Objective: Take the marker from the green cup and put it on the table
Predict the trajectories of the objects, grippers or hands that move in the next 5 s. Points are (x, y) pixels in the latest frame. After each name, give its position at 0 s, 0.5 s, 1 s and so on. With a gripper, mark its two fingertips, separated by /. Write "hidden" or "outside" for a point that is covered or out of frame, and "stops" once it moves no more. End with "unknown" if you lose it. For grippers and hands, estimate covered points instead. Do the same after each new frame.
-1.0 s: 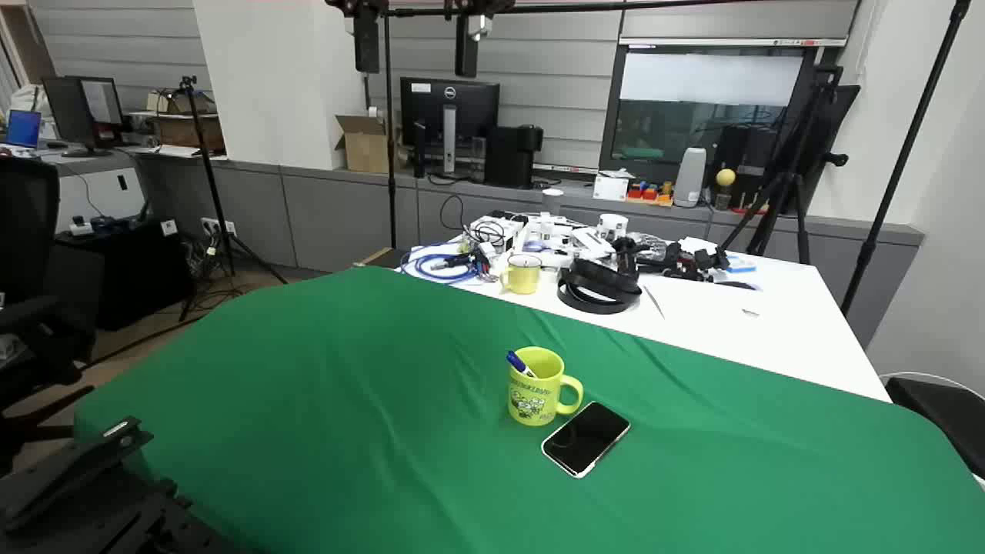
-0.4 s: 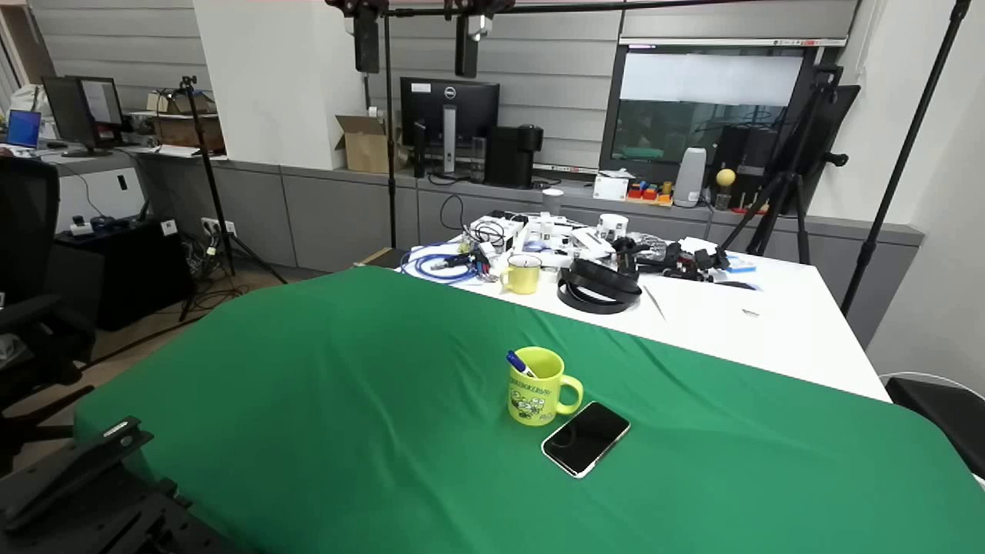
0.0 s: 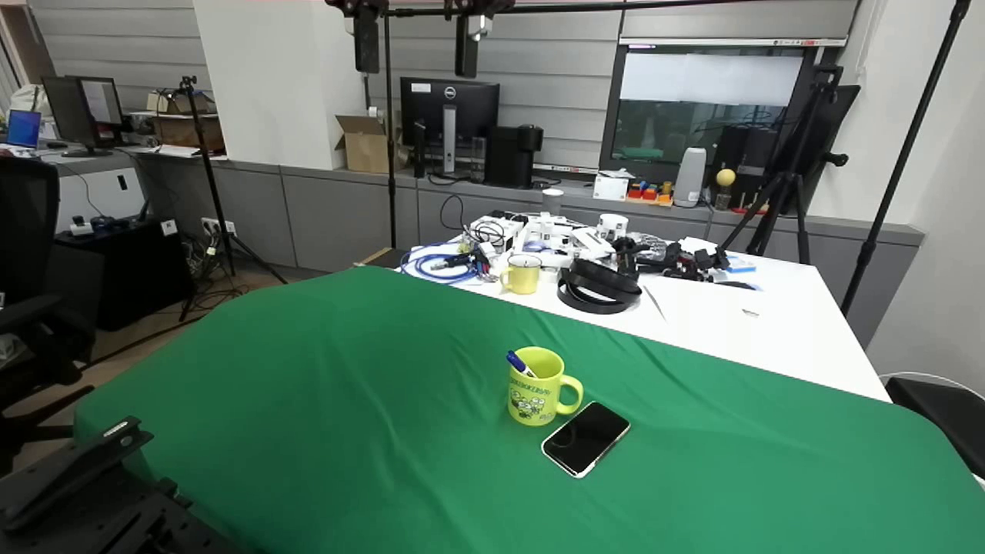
gripper: (465, 74)/(375, 70) (465, 74)/(375, 70) (483, 160)/(409, 150) (516, 245)/(462, 230) (550, 303)/(511, 279) (543, 348)/(522, 317) (532, 358)/(520, 325) (530, 373)/(519, 339) (519, 380)/(510, 349) (508, 375)/(502, 358) (516, 380)/(507, 346)

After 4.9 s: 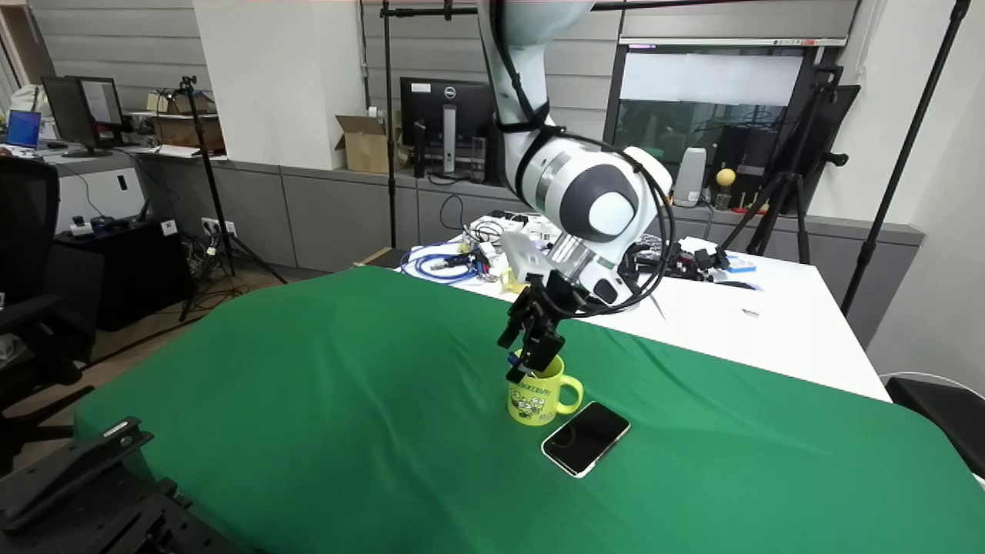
white marker with blue cap: (528, 376) (528, 376) (528, 372) (528, 365) (504, 311) (471, 258) (407, 285) (375, 338) (369, 378) (368, 413) (368, 434)
gripper: (513, 379)/(504, 347) (521, 388)/(514, 360) (515, 375)/(512, 365) (514, 367)/(511, 358) (498, 305)/(495, 297) (459, 241)/(454, 233) (393, 281)/(384, 274) (353, 346)/(344, 339) (354, 393)/(344, 386) (346, 448)/(336, 440) (364, 437)/(342, 419)

